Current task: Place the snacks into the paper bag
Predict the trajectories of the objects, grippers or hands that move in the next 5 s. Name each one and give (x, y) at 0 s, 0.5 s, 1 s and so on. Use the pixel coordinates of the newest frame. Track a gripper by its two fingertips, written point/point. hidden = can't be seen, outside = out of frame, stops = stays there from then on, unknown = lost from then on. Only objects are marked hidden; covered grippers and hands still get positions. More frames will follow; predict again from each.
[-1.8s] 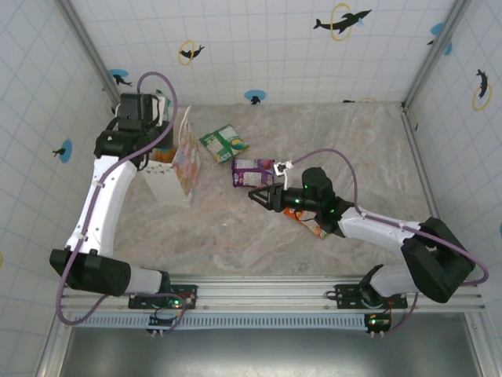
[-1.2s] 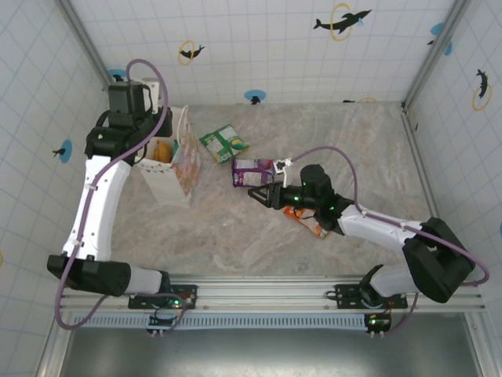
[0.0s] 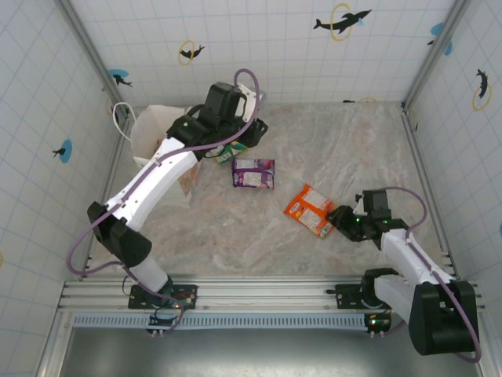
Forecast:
orange snack packet: (311, 210) (311, 210) (315, 205) (313, 197) (297, 194) (283, 194) (282, 176) (280, 157) (243, 103) (171, 70) (161, 91)
robot's left gripper: (253, 123)/(267, 129) (264, 128)/(277, 134) (265, 128)/(278, 134) (276, 149)/(287, 157) (279, 175)/(285, 190) (280, 189)/(281, 202) (277, 192)/(277, 197) (273, 171)/(274, 173) (238, 94)/(241, 95) (165, 69)/(168, 69) (155, 113)/(158, 113)
robot's right gripper: (326, 217)/(336, 226) (323, 215)/(331, 224) (327, 216)/(328, 217) (329, 195)/(330, 195) (312, 194)/(313, 193) (301, 197)/(302, 196) (299, 193)/(300, 191) (307, 183)/(319, 172) (288, 191)/(299, 185) (275, 199)/(286, 192) (273, 200)/(283, 193)

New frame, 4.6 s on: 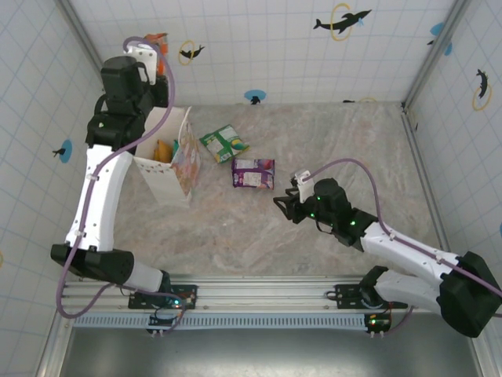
orange snack packet: (157, 63) (162, 98) (168, 133) (171, 154) (171, 154) hidden hidden hidden hidden (171, 154) (171, 154)
purple snack packet: (253, 174) (253, 174) (253, 174) (253, 174) (253, 174) (253, 174) (253, 174) (255, 175) (275, 187) (284, 188) (282, 196)
robot's left gripper: (154, 74)/(157, 74) (155, 117)/(158, 118) (152, 128)/(160, 129) (152, 109)/(170, 108) (184, 97)/(198, 98) (230, 107)/(243, 111) (242, 123)/(255, 128) (243, 124)/(256, 129) (250, 147)/(264, 155) (260, 178)/(267, 191) (267, 182)/(272, 198)
robot's right gripper: (274, 199)/(285, 192) (272, 201)/(283, 194) (272, 202)/(283, 194) (270, 197)/(282, 190) (270, 182)/(283, 183) (268, 171)/(281, 175) (262, 173)/(273, 177) (266, 175)/(267, 176) (282, 184)/(283, 184) (297, 189)/(297, 188) (295, 194)/(296, 193)

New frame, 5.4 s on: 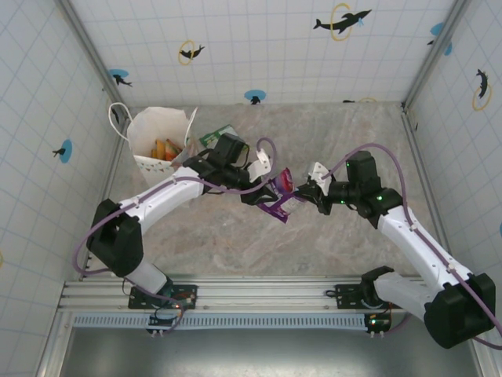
purple snack packet: (281, 196) (280, 186) (256, 171) (213, 150) (170, 129) (160, 126) (162, 131) (164, 136) (164, 143) (167, 145) (172, 151)
robot's left gripper: (274, 186)/(277, 199) (277, 191)/(278, 194) (261, 138)/(264, 141) (188, 73)/(192, 74) (152, 110)/(157, 110) (159, 133)/(163, 133) (162, 138)/(166, 137) (157, 136)/(161, 135) (161, 147)/(164, 146) (152, 141)/(165, 138) (150, 128)/(166, 128)
robot's right gripper: (294, 193)/(295, 191) (295, 186)/(299, 178) (301, 179)/(311, 175) (271, 195)/(281, 190) (265, 199)/(275, 195) (258, 201)/(268, 198) (257, 201)/(266, 198) (255, 202)/(264, 199) (251, 203)/(260, 199) stops

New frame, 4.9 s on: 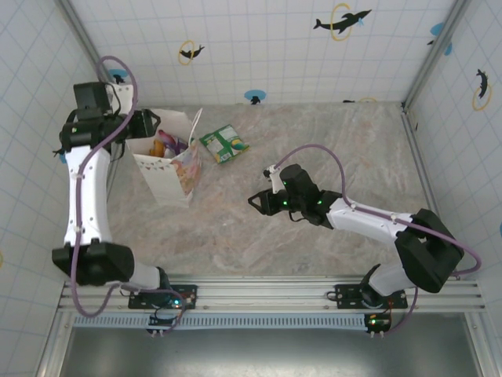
green snack packet: (224, 144) (224, 144) (224, 144) (224, 144) (224, 144) (222, 143) (230, 145) (247, 157) (255, 189) (255, 199) (250, 189)
robot's left gripper: (144, 122)/(160, 120) (171, 149)/(186, 153) (182, 151)/(197, 156) (172, 130)/(190, 135) (166, 123)/(186, 127) (164, 119)/(185, 123) (163, 118)/(183, 122) (177, 124)/(196, 134) (209, 148)/(221, 167) (235, 179)/(241, 200) (244, 191)/(247, 205)
robot's right gripper: (249, 201)/(259, 197) (247, 203)/(257, 199) (241, 180)/(252, 181) (236, 159)/(245, 167) (238, 147)/(244, 156) (239, 145)/(240, 147) (242, 143)/(244, 144) (246, 146)/(250, 145) (259, 182)/(260, 179) (259, 193)/(260, 190) (257, 197)/(258, 193)

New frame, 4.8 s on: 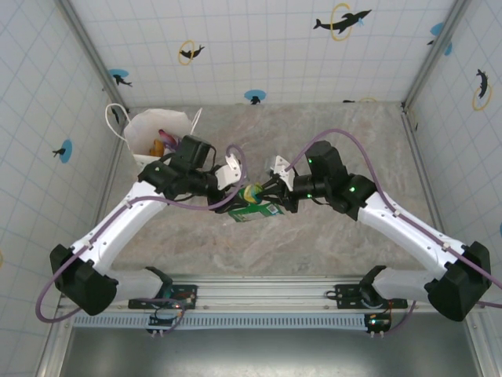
green snack packet: (253, 203) (246, 168) (238, 134) (209, 118) (174, 107) (140, 95) (152, 117) (163, 136) (169, 144) (174, 149) (174, 149)
robot's left gripper: (242, 187)/(246, 205) (246, 197)/(247, 202) (239, 146)/(240, 148) (168, 85)/(170, 85) (136, 79)/(138, 78) (133, 89)/(134, 88) (146, 123)/(148, 122) (157, 136)/(159, 136) (157, 136)/(165, 132) (147, 117)/(163, 115) (186, 149)/(202, 154)
robot's right gripper: (257, 196)/(258, 192) (261, 195)/(262, 192) (281, 182)/(289, 173) (281, 185)/(288, 178) (279, 192)/(286, 186) (278, 194)/(285, 188) (272, 196)/(279, 190) (270, 196)/(277, 190) (268, 198)/(275, 193) (264, 198)/(271, 191) (262, 200)/(269, 194)

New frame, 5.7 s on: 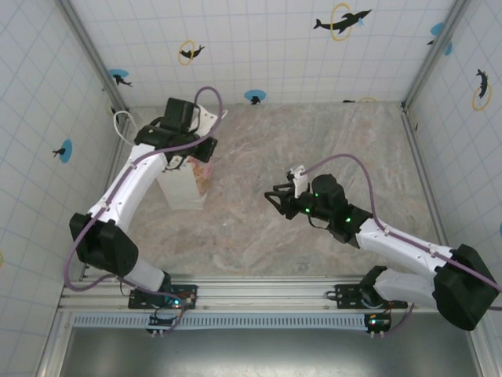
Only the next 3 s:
white patterned paper bag: (177, 159) (243, 168) (247, 167) stops
robot's left gripper: (214, 147)/(214, 147) (281, 157)/(282, 157) (267, 119)/(286, 126) (140, 114)/(170, 108) (139, 188)/(166, 181) (144, 202)/(170, 195) (140, 200)/(166, 192)
robot's right gripper: (265, 194)/(273, 189) (296, 176)/(305, 175) (306, 177)/(317, 179) (329, 158)/(345, 161) (346, 187)/(373, 192) (351, 198)/(377, 204) (348, 193)/(375, 196)

